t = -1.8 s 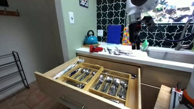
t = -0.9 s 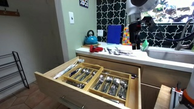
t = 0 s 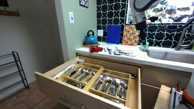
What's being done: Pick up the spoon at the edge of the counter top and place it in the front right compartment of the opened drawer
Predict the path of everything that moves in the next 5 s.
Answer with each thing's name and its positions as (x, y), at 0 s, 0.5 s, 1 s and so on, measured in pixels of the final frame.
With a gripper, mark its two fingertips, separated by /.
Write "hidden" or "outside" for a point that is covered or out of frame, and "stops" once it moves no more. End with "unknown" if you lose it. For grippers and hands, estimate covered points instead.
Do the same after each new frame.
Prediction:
gripper: (145, 42)/(145, 45) (143, 42)/(144, 44) (136, 44)/(135, 47) (136, 44)/(134, 47) (132, 48)/(131, 51) (128, 51)/(128, 53) (125, 53)/(125, 54) (123, 53)/(123, 55) (122, 53)/(122, 55) stops

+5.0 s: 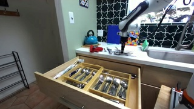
silver spoon: (124, 55) (124, 55) (124, 55) (123, 55) (121, 57) (119, 61) (117, 63) (118, 68) (117, 73) (116, 75) (115, 75)
gripper: (122, 52)/(122, 53) (123, 54)/(123, 55) (124, 55)/(123, 56) (123, 55)/(123, 56) (119, 56)/(119, 56) (116, 61)/(116, 61) (116, 64)/(116, 65) (117, 68)/(117, 68) (116, 73)/(116, 74) (114, 75)/(114, 75) (115, 76)/(114, 76)

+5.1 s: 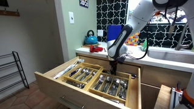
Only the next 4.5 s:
gripper: (115, 76)/(114, 77) (115, 73)/(114, 76) (115, 73)/(115, 76) (116, 65)/(116, 68) (118, 62)/(117, 63) (124, 56)/(123, 60) (128, 51)/(126, 57) stops

